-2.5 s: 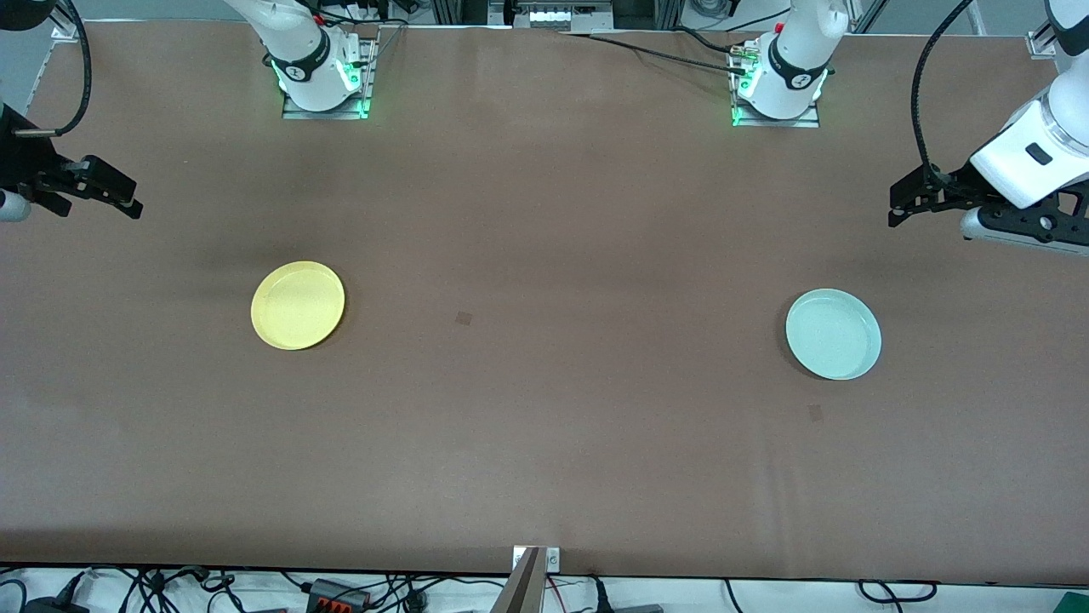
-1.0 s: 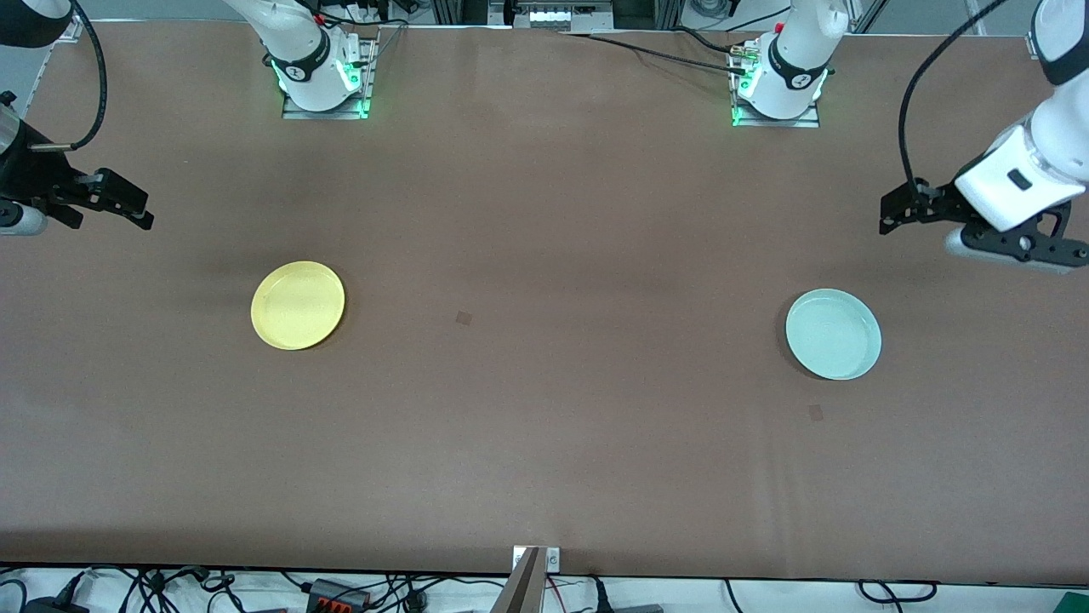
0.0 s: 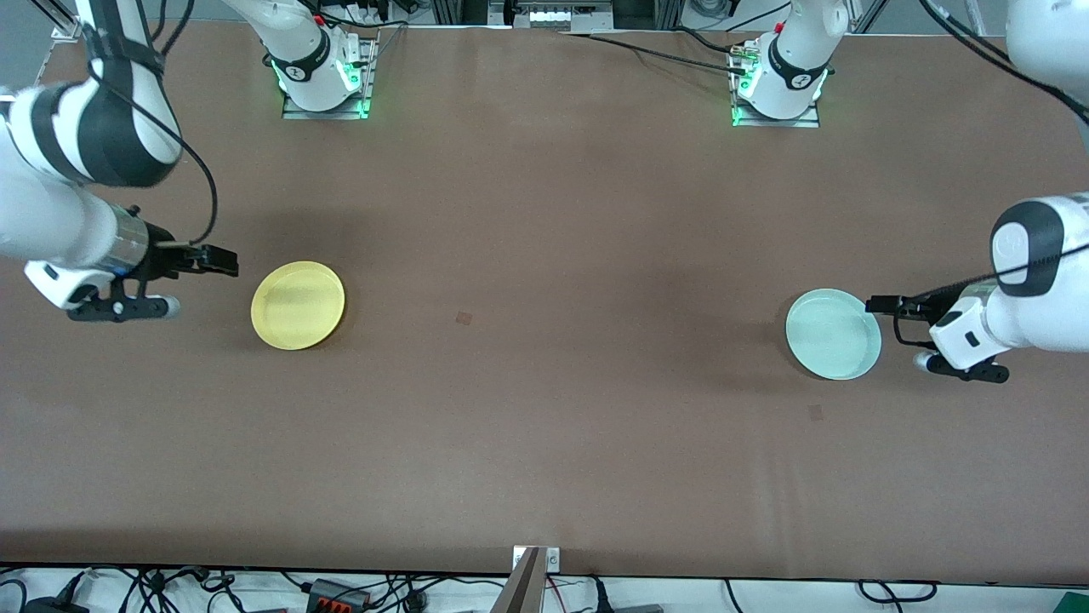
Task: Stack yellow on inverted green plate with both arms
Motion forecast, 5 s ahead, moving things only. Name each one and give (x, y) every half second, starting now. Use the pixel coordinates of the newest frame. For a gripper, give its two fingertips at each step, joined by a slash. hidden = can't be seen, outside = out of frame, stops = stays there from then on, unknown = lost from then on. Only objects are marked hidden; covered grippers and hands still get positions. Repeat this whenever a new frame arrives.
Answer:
yellow plate: (298, 305) (298, 305) (298, 305) (298, 305) (298, 305) (300, 305) (301, 305) (307, 308) (313, 312) (325, 315) (322, 313)
pale green plate: (832, 334) (832, 334) (832, 334) (829, 334) (809, 333) (773, 330) (737, 327) (697, 318) (657, 308) (633, 300) (616, 293)
robot's left gripper: (868, 306)/(915, 314) (869, 329)/(904, 338) (865, 337)/(892, 346) (866, 339)/(874, 342) (866, 351)/(867, 351) (857, 351)/(858, 351) (799, 330)/(801, 330) (734, 305)/(736, 305) (676, 285)/(677, 285) (648, 272)/(650, 271) (618, 271)/(635, 259)
robot's right gripper: (176, 273)/(231, 271) (208, 285)/(257, 284) (224, 291)/(265, 294) (241, 295)/(269, 298) (247, 296)/(270, 298) (253, 297)/(268, 298) (259, 298)/(260, 298) (248, 294)/(249, 294) (254, 308)/(255, 308) (278, 306)/(279, 306) (280, 305)/(281, 305)

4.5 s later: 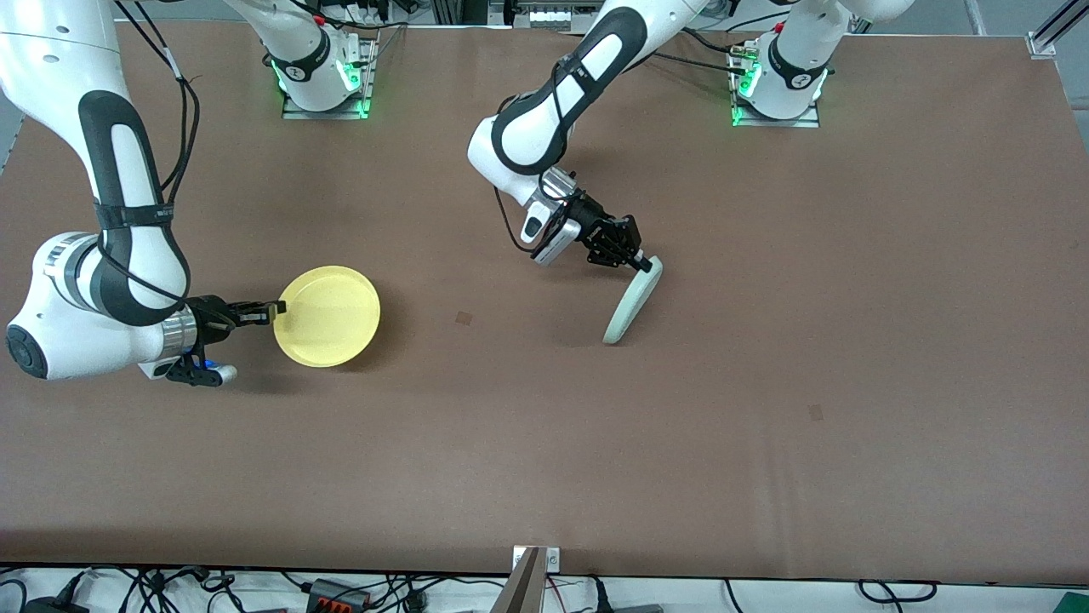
yellow plate: (327, 315) (321, 313) (310, 305) (302, 303) (300, 305) (302, 305) (303, 306) (309, 308) (385, 304) (498, 293) (564, 297)
pale green plate: (633, 300) (614, 292) (585, 289) (577, 299) (580, 303) (577, 303) (582, 316) stops
robot's left gripper: (648, 271)/(650, 270) (614, 272)/(632, 258) (562, 275)/(599, 259) (538, 288)/(579, 272) (537, 301)/(576, 280) (537, 298)/(576, 279) (532, 296)/(575, 286) (538, 288)/(580, 293) (598, 293)/(647, 295) (733, 313)/(793, 322) (786, 274)/(846, 279)
robot's right gripper: (280, 306)/(281, 306) (280, 304)/(281, 304) (262, 294)/(263, 294) (253, 298)/(254, 298) (251, 299)/(253, 299) (254, 299)/(255, 299) (252, 301)/(253, 301) (256, 302)/(257, 302) (332, 301)/(333, 301) (454, 289)/(455, 289) (520, 287)/(522, 287)

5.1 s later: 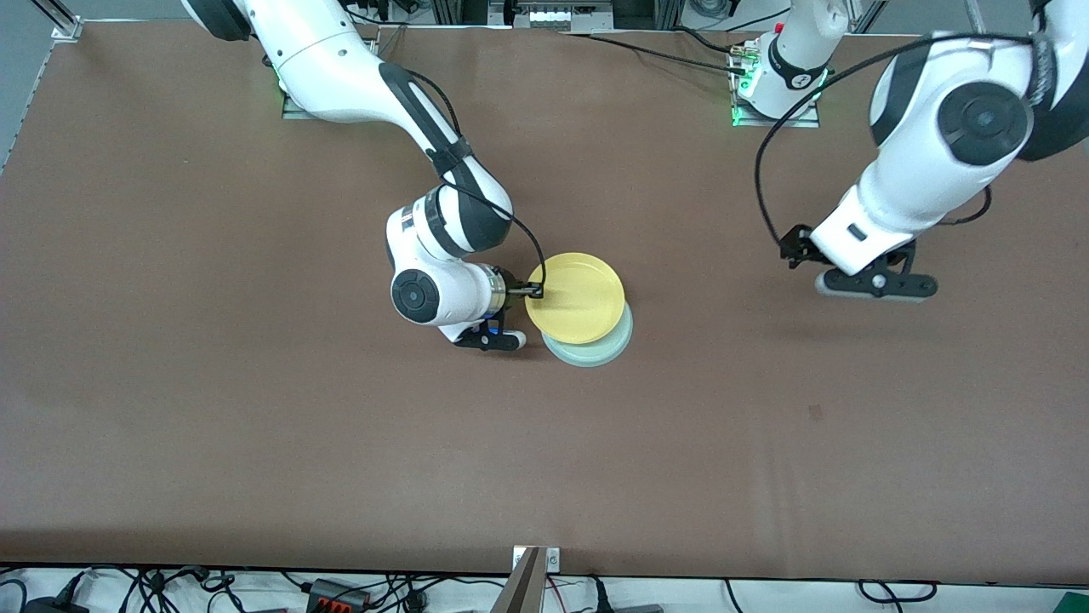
yellow plate: (575, 298) (589, 311) stops
robot's left gripper: (793, 263)/(853, 268) (831, 220)/(899, 227) (860, 215)/(927, 219) (898, 237)/(964, 242) (887, 225)/(956, 234) stops
robot's right gripper: (527, 289)/(528, 289) (545, 298)/(546, 298) (547, 297)/(548, 297) (543, 300)/(549, 301) (505, 305)/(542, 309) (391, 317)/(441, 323) (248, 327)/(300, 334) (147, 326)/(204, 338) (48, 296)/(111, 307) (21, 260)/(92, 266) (33, 251)/(102, 257)

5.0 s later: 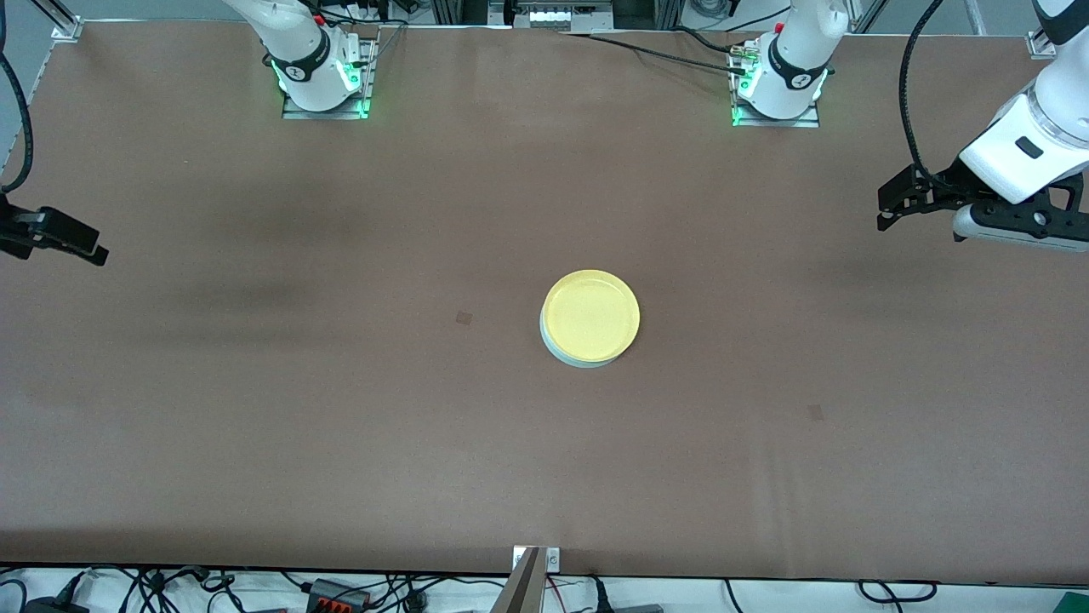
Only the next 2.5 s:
robot's left gripper: (881, 225)/(951, 236) (882, 226)/(952, 237) (882, 228)/(952, 238) (881, 229)/(951, 240) (880, 240)/(950, 251) (882, 250)/(952, 261)
robot's right gripper: (31, 253)/(100, 259) (51, 221)/(119, 226) (69, 205)/(134, 209) stops

